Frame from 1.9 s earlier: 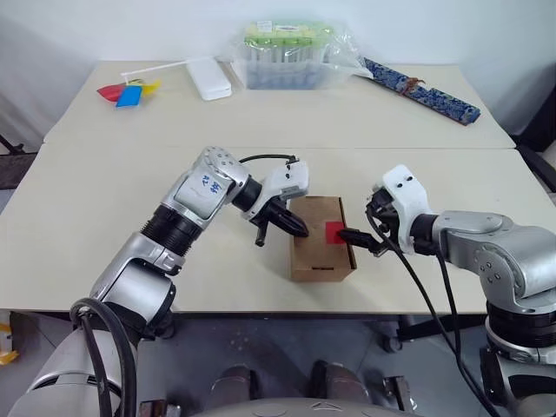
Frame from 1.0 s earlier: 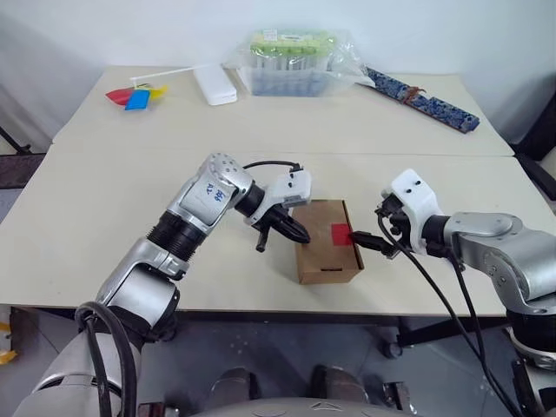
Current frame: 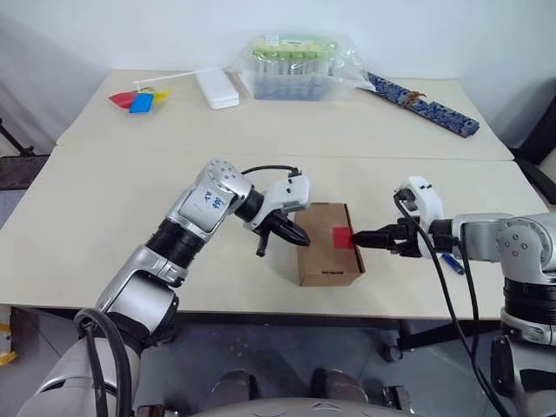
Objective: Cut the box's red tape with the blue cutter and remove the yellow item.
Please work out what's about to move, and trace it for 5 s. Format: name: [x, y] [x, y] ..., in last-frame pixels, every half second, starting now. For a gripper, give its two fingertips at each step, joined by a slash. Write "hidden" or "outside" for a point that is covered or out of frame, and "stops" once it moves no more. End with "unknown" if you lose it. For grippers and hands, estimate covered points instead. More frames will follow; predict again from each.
left gripper: [308, 245]/[310, 242] [309, 246]/[311, 242] [316, 238]/[318, 234] [319, 235]/[320, 231] [318, 235]/[320, 231] [318, 235]/[320, 231] [318, 235]/[320, 231] [318, 235]/[320, 231] [320, 237]/[321, 233] stops
right gripper: [351, 239]/[354, 236] [353, 241]/[355, 238] [347, 237]/[349, 234] [348, 237]/[351, 234] [355, 242]/[357, 239] [356, 246]/[359, 243] [356, 249]/[358, 246] [354, 254]/[357, 251] [360, 269]/[363, 265] [374, 278]/[377, 275] [377, 271]/[379, 269]

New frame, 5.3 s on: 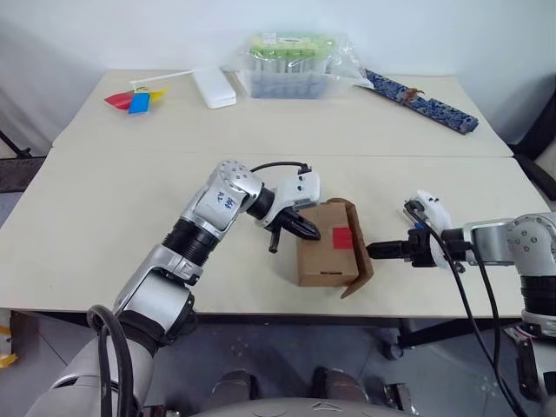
brown cardboard box with red tape: [333, 245] [334, 244] [332, 244] [331, 243] [333, 239] [331, 231] [325, 226] [320, 224] [324, 227] [322, 230] [319, 233]
left gripper: [319, 240]/[321, 236] [317, 240]/[319, 236] [316, 240]/[317, 236] [315, 240]/[316, 236] [312, 240]/[314, 236] [295, 249]/[297, 246] [287, 217]/[289, 214] [297, 211]/[297, 208] [293, 231]/[294, 227] [270, 231]/[271, 228] [262, 241]/[263, 238]
right gripper: [366, 251]/[367, 248] [368, 222]/[369, 221] [359, 241]/[360, 239] [351, 254]/[352, 251] [351, 243]/[352, 240] [347, 224]/[348, 222] [342, 215]/[344, 212] [337, 213]/[339, 210] [356, 223]/[357, 221] [369, 233]/[370, 230] [364, 242]/[366, 239]

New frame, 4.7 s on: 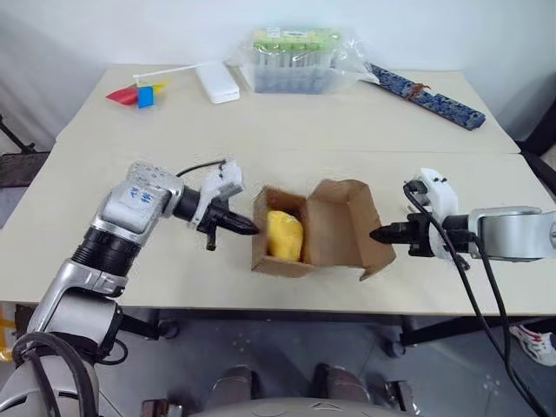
brown cardboard box with red tape: [320, 230] [319, 235] [323, 230] [328, 225] [320, 225] [323, 226] [323, 226] [325, 223] [307, 214] [293, 214] [285, 214]
yellow plush keychain: [284, 235] [293, 238] [293, 236] [294, 235] [286, 236] [288, 236] [288, 237] [294, 231] [274, 188] [241, 157] [187, 161]
left gripper: [259, 233]/[260, 230] [264, 247]/[266, 243] [265, 245]/[266, 241] [265, 243]/[267, 239] [249, 239]/[250, 231] [267, 225]/[263, 198] [286, 249]/[294, 217] [293, 231]/[300, 215] [271, 186]/[272, 174] [238, 157]/[240, 148] [186, 162]/[188, 155]
right gripper: [369, 235]/[371, 233] [361, 247]/[363, 243] [364, 238]/[378, 228] [367, 229]/[392, 212] [381, 217]/[407, 191] [368, 231]/[387, 196] [361, 250]/[381, 215] [363, 248]/[386, 213] [362, 231]/[384, 194] [360, 210]/[381, 171] [344, 188]/[359, 145]

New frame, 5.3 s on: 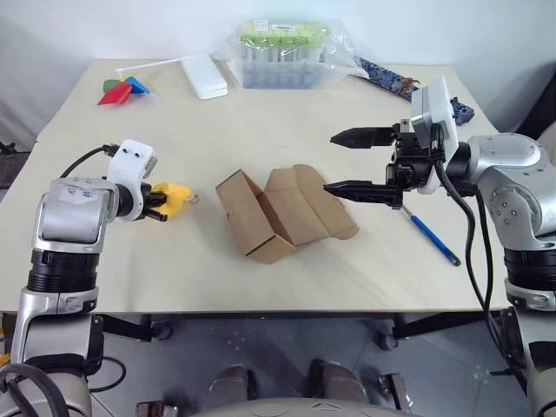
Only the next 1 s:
yellow plush keychain: [168, 199] [146, 208] [145, 212]
left gripper: [165, 201]/[167, 195] [159, 208]/[156, 203] [157, 176]/[116, 158]
right gripper: [322, 188]/[330, 141] [326, 187]/[331, 140] [336, 184]/[342, 138]

